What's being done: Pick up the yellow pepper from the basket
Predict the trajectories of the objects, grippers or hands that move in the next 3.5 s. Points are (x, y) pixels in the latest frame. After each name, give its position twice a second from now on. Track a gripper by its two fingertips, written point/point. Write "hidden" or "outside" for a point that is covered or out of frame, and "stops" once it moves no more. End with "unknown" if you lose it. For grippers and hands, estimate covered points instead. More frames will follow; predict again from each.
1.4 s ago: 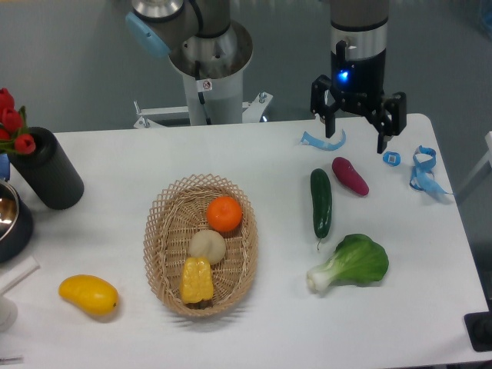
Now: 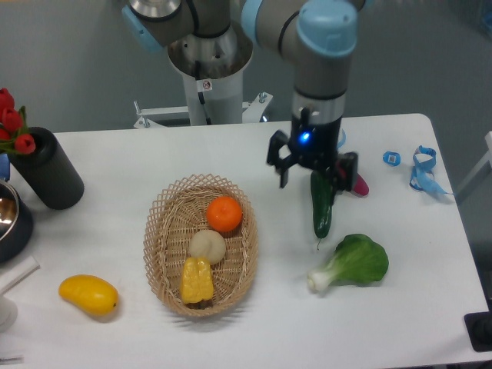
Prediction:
yellow bell pepper: (197, 281) (197, 281) (197, 281) (197, 281) (197, 281) (195, 282) (200, 281) (224, 272)
gripper: (334, 200)/(289, 184) (269, 231)/(222, 219) (223, 267)/(177, 257) (222, 274)/(178, 266) (219, 279)/(176, 271) (215, 281)/(173, 273) (202, 287)/(188, 283) (244, 270)/(229, 265)

